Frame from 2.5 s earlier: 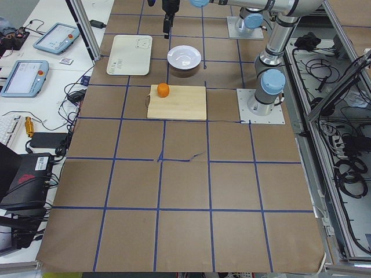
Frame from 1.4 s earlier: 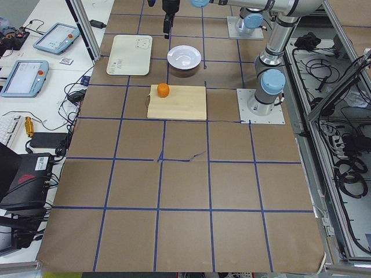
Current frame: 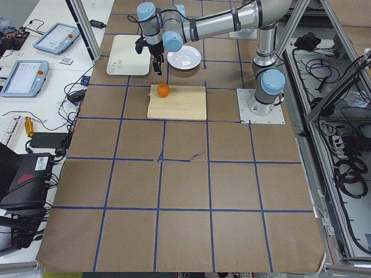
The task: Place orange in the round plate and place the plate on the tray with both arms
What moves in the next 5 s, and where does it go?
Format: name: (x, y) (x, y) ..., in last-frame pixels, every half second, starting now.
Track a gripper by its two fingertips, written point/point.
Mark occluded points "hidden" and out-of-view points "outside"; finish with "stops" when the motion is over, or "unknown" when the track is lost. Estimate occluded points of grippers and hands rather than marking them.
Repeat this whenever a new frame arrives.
orange: (163, 90) (164, 89) (164, 88) (168, 77) (174, 69) (181, 61) (184, 57) stops
right gripper: (159, 75)/(162, 64) (161, 82)/(163, 72) (163, 89)/(165, 81) (167, 82)/(168, 74) (173, 73)/(174, 66) (179, 64)/(180, 57) (180, 50)/(181, 43) (177, 31)/(177, 25) (177, 34)/(178, 27) (178, 40)/(179, 32) (179, 45)/(179, 37)

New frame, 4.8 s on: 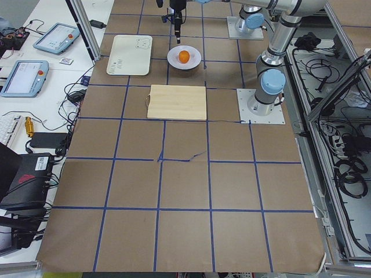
orange: (184, 57) (184, 57) (184, 57) (183, 57) (178, 56) (174, 56) (165, 49) (154, 47) (142, 48) (130, 49) (126, 51)
white round plate: (184, 57) (184, 57) (184, 57) (183, 57) (180, 56) (176, 55) (167, 49) (156, 47) (144, 49) (132, 50) (128, 51)
right gripper: (179, 43)/(179, 36) (179, 47)/(179, 39) (179, 50)/(179, 42) (178, 52)/(179, 44) (178, 47)/(179, 40) (177, 43)/(178, 36) stops
left gripper: (177, 38)/(177, 33) (177, 42)/(177, 37) (177, 47)/(177, 41) (177, 50)/(177, 45) (175, 49)/(175, 45) (174, 48)/(174, 45) (166, 42)/(166, 39) (155, 40)/(155, 37) (144, 41)/(144, 38) (132, 42)/(132, 40) (131, 38)/(131, 34)

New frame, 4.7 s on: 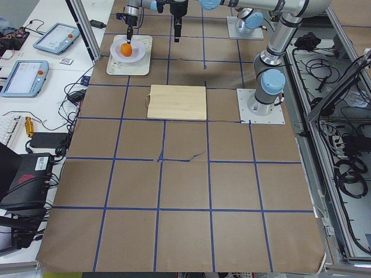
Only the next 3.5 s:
left gripper: (129, 43)/(129, 40) (132, 35)/(132, 32) (134, 28)/(136, 23) (137, 20)/(139, 15) outside outside outside outside

